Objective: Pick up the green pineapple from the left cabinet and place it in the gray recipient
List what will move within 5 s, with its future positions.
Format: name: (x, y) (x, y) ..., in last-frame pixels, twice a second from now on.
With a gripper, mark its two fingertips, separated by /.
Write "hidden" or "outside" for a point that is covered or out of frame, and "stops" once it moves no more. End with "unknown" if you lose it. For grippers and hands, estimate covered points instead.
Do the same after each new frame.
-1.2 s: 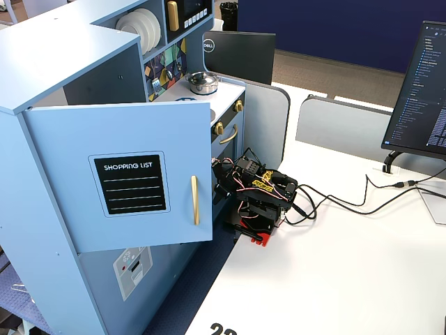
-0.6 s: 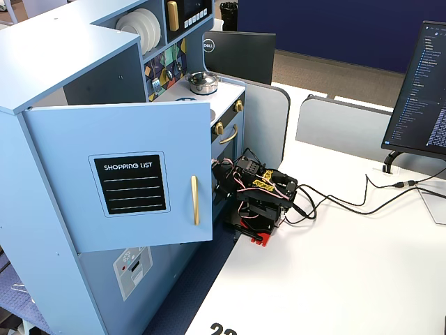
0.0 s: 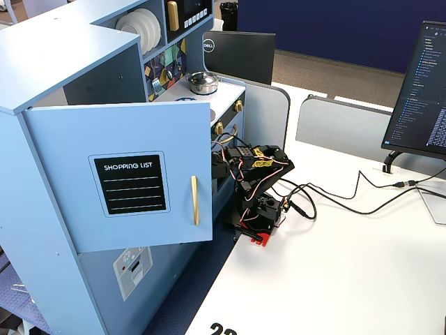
black robot gripper: (178, 181)/(178, 170) (165, 178)/(165, 163) (153, 175)/(153, 159) (142, 172)/(143, 159) (141, 170)/(142, 162) (151, 161)/(152, 153) (155, 136)/(158, 130) (159, 112)/(165, 107) (171, 127)/(175, 119) (185, 152)/(187, 140) (196, 170)/(196, 159)

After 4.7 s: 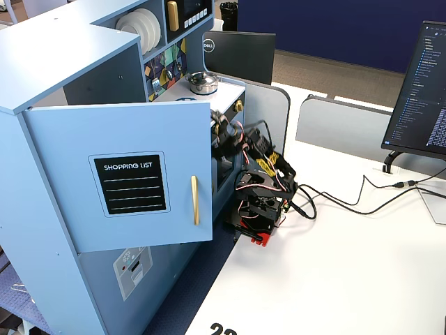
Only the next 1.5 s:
black robot gripper: (191, 162)/(192, 148) (199, 176)/(199, 166) (207, 190)/(206, 184) (214, 202)/(212, 199)

